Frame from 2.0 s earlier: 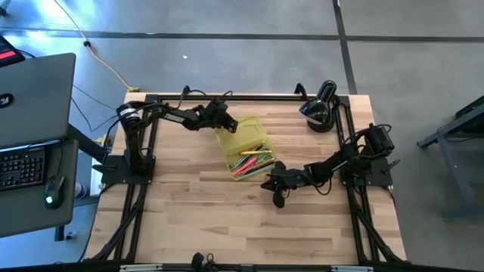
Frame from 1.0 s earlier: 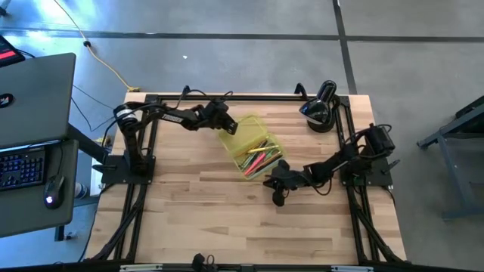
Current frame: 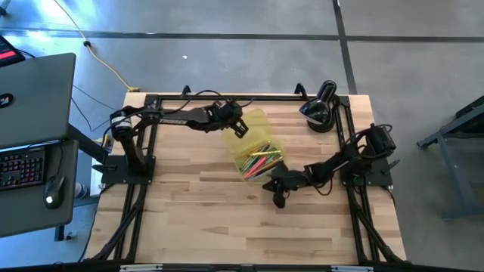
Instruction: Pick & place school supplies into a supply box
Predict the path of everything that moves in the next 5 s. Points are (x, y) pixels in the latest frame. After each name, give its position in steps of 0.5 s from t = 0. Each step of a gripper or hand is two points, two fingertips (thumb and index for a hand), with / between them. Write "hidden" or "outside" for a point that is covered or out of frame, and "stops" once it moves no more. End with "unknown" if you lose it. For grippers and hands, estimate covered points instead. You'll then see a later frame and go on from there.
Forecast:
translucent yellow supply box: (255, 145) (257, 149) (260, 152) (262, 154) (262, 155) (262, 155) (262, 155) (261, 155) (259, 157) (258, 158) (256, 159)
robot's left gripper: (239, 120)/(239, 120) (246, 127)/(246, 127) (250, 135)/(250, 136) (260, 160)/(261, 160) (260, 163)/(260, 164) (259, 165)/(259, 165) (259, 167)/(260, 169) (264, 162)/(264, 162) (258, 150)/(258, 150) (249, 161)/(249, 161) (248, 171)/(248, 172)
robot's right gripper: (262, 186)/(262, 186) (262, 185)/(262, 185) (263, 183)/(263, 183) (262, 182)/(262, 182) (263, 189)/(263, 189) (275, 160)/(275, 160) (273, 137)/(273, 137) (271, 149)/(271, 149) (270, 163)/(270, 163) (268, 167)/(268, 167) (266, 166)/(266, 166)

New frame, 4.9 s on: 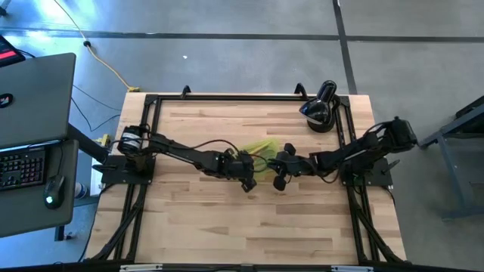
robot's left gripper: (247, 171)/(248, 172) (259, 177)/(259, 178) (262, 184)/(262, 184) (261, 177)/(261, 178) (251, 175)/(252, 176) (254, 179)/(254, 180) (254, 171)/(254, 171) (254, 172)/(254, 172) (244, 174)/(245, 175) (208, 157)/(209, 158) (190, 171)/(191, 173)
robot's right gripper: (267, 166)/(267, 166) (266, 166)/(266, 166) (266, 166)/(266, 166) (264, 169)/(264, 169) (264, 176)/(264, 176) (266, 141)/(266, 141) (270, 142)/(270, 142) (270, 143)/(270, 143) (271, 143)/(271, 143) (290, 156)/(290, 156) (314, 162)/(314, 162)

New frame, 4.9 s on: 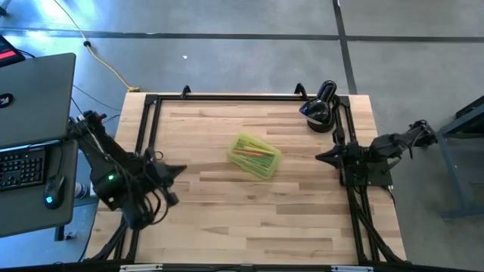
robot's left gripper: (187, 163)/(187, 165) (221, 209)/(220, 211) (189, 159)/(189, 161) (185, 167)/(185, 169) (189, 170)/(188, 172) stops
robot's right gripper: (314, 157)/(314, 157) (318, 162)/(318, 162) (315, 164)/(315, 164) (316, 160)/(316, 160) (314, 157)/(314, 157) (316, 172)/(316, 172) (309, 172)/(309, 172) stops

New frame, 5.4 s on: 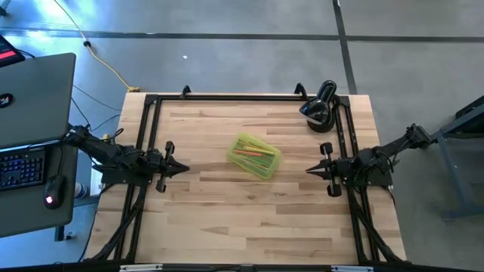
gloved human hand: outside outside outside outside (2, 228)/(13, 220) (22, 203)/(36, 193) (37, 185)/(51, 175) (42, 187)/(55, 176) stops

